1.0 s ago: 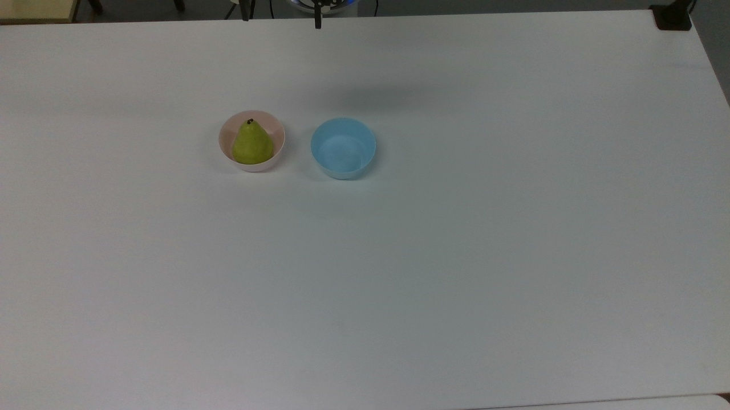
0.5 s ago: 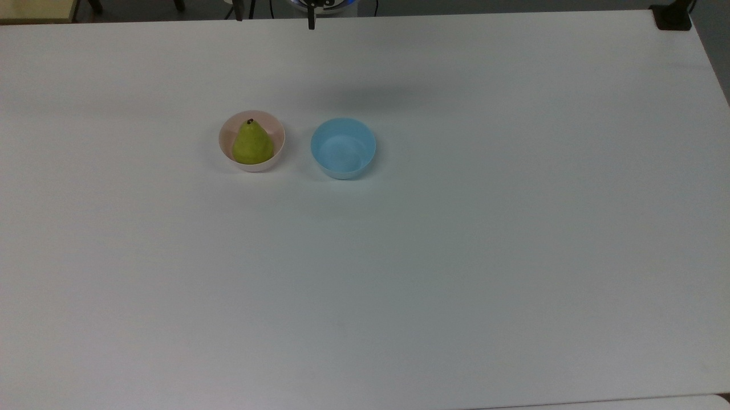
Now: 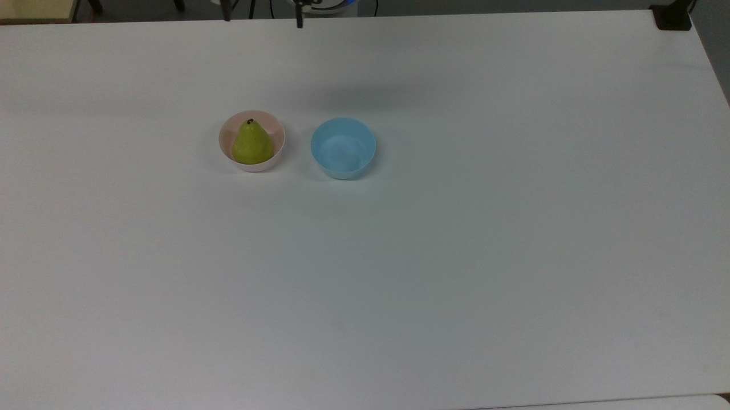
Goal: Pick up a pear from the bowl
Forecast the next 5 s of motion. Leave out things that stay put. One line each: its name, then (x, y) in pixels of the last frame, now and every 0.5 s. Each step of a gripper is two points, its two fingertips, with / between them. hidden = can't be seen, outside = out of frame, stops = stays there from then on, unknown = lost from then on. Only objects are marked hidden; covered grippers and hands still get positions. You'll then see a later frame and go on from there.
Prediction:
green pear: (252, 142) (252, 142) (252, 142) (252, 142) (252, 142) (254, 142) (257, 139) (255, 132) (223, 111) (165, 116) (149, 141)
gripper: (229, 13)/(294, 18) (172, 24)/(234, 21) (182, 66)/(238, 61) (202, 106)/(254, 99) (218, 131)/(263, 125) (234, 143)/(271, 137) (242, 147)/(272, 141) (239, 137)/(269, 131) (207, 109)/(241, 105) (141, 114)/(174, 111) (131, 143)/(162, 141)

